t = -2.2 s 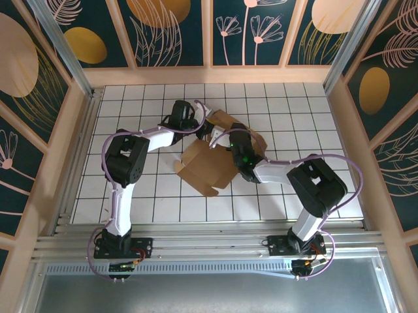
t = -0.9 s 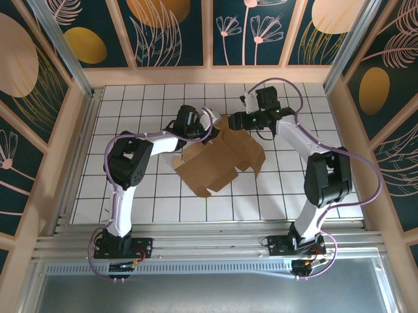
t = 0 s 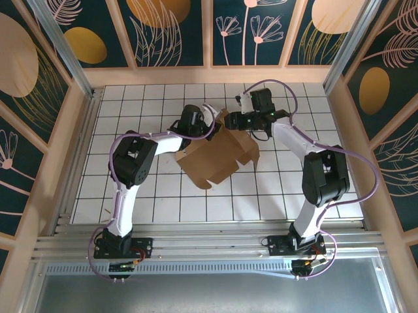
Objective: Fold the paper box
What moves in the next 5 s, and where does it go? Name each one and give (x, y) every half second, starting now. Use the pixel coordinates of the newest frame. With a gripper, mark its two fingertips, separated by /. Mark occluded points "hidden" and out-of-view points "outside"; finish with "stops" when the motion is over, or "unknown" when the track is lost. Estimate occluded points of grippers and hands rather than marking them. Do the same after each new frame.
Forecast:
brown cardboard box: (217, 151) (217, 150) (216, 149) (216, 149) (216, 149) (215, 148) (212, 143) (203, 147) stops
robot's left gripper: (219, 123)/(220, 123) (221, 124)/(221, 124) (215, 126)/(221, 133) (206, 97)/(219, 101) (208, 91)/(220, 90) (195, 90)/(210, 91) (176, 100)/(194, 101) (164, 125)/(181, 122) (164, 115)/(181, 111) (167, 113)/(182, 110) (175, 117)/(186, 114)
robot's right gripper: (225, 123)/(234, 122) (226, 123)/(235, 123) (225, 123)/(234, 124) (239, 109)/(255, 111) (251, 146)/(267, 149) (254, 146)/(257, 145) (245, 116)/(245, 116) (227, 124)/(229, 119) (233, 102)/(239, 100) (210, 109)/(220, 115) (202, 114)/(213, 121)

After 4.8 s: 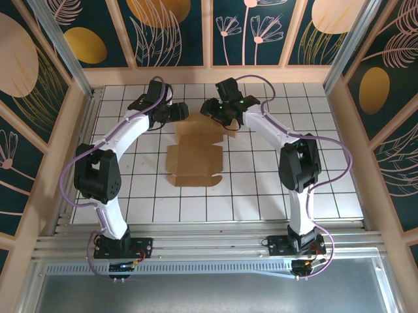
robot's right gripper: (204, 112)/(215, 118) (203, 116)/(212, 121) (205, 115)/(217, 121) (229, 128)/(240, 135) (222, 143)/(230, 148) (216, 134)/(224, 139) (215, 133)/(225, 135) (214, 129)/(224, 132) (209, 131)/(216, 133) (203, 135)/(210, 135) (204, 136)/(212, 136)

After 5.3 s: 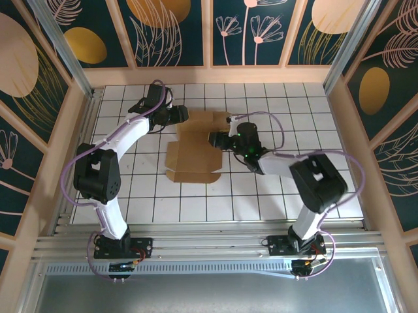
robot's right gripper: (210, 134)/(220, 133) (235, 96)/(247, 97) (219, 119)/(224, 124) (220, 126)/(226, 131) (227, 133)/(234, 132) (219, 141)/(226, 139) (214, 138)/(222, 132) (214, 136)/(223, 131) (221, 144)/(228, 135) (216, 133)/(223, 126) (211, 131)/(219, 124)

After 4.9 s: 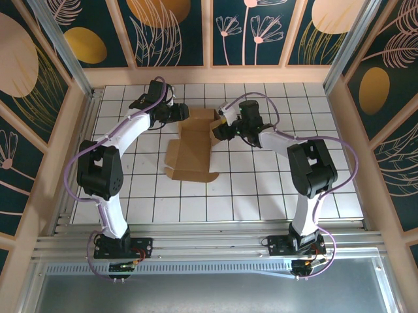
brown cardboard box: (193, 144) (194, 142) (197, 141) (198, 138) (199, 136) (187, 139) (166, 142) (165, 141) (165, 141) (164, 142) (162, 143)
robot's left gripper: (177, 116)/(186, 114) (177, 116)/(186, 114) (177, 117)/(186, 115) (177, 117)/(186, 116) (175, 118)/(185, 116) (169, 115)/(182, 113) (160, 98)/(175, 95) (137, 103)/(151, 99) (142, 112)/(152, 105) (146, 114)/(156, 108) (129, 112)/(142, 104)
robot's right gripper: (213, 130)/(220, 124) (210, 126)/(218, 120) (210, 122)/(219, 114) (207, 121)/(213, 111) (203, 115)/(208, 107) (203, 119)/(207, 114) (196, 128)/(200, 122) (196, 128)/(200, 121) (202, 106)/(207, 99) (188, 127)/(192, 119) (189, 130)/(194, 123)

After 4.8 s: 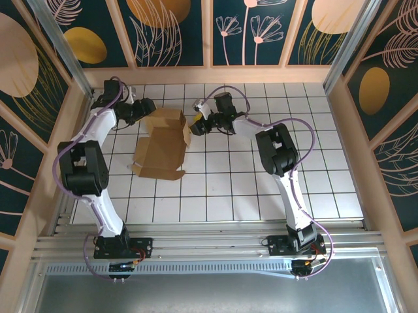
brown cardboard box: (163, 143) (161, 142) (161, 143) (161, 145) (157, 147) (154, 149) (153, 150) (153, 150) (153, 149) (155, 149) (158, 147)
robot's left gripper: (142, 116)/(153, 108) (148, 134)/(155, 130) (180, 159)/(183, 158) (184, 169)/(186, 168) (184, 169)/(186, 168) (180, 166)/(188, 163) (137, 122)/(148, 116) (110, 118)/(120, 109) (123, 127)/(132, 118) (126, 126)/(133, 119) (128, 127)/(134, 119)
robot's right gripper: (189, 128)/(194, 121) (191, 136)/(196, 129) (191, 135)/(197, 127) (186, 131)/(191, 122) (181, 134)/(188, 125) (175, 135)/(183, 124) (176, 134)/(184, 124) (174, 131)/(182, 120) (167, 129)/(173, 116) (162, 128)/(169, 117) (157, 121)/(162, 116)

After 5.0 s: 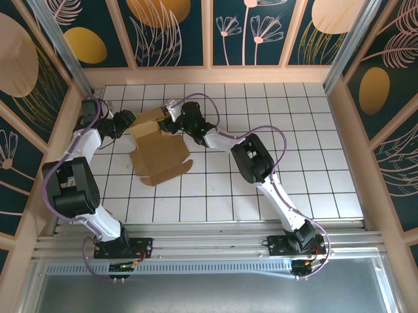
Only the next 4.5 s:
brown cardboard box: (158, 147) (166, 143) (170, 146) (170, 150) (169, 152) (168, 152) (172, 149) (175, 145) (177, 142) (178, 140)
robot's left gripper: (127, 127)/(134, 119) (135, 128)/(141, 120) (140, 127)/(146, 120) (140, 128)/(147, 120) (141, 127)/(148, 120) (141, 127)/(148, 120) (143, 128)/(150, 120) stops
robot's right gripper: (157, 121)/(162, 116) (163, 114)/(164, 113) (163, 114)/(168, 110) (170, 131)/(179, 121) (178, 135)/(186, 119) (187, 126)/(193, 118) (180, 127)/(183, 122) (176, 122)/(180, 117) (173, 119)/(178, 114) (174, 113)/(174, 113)

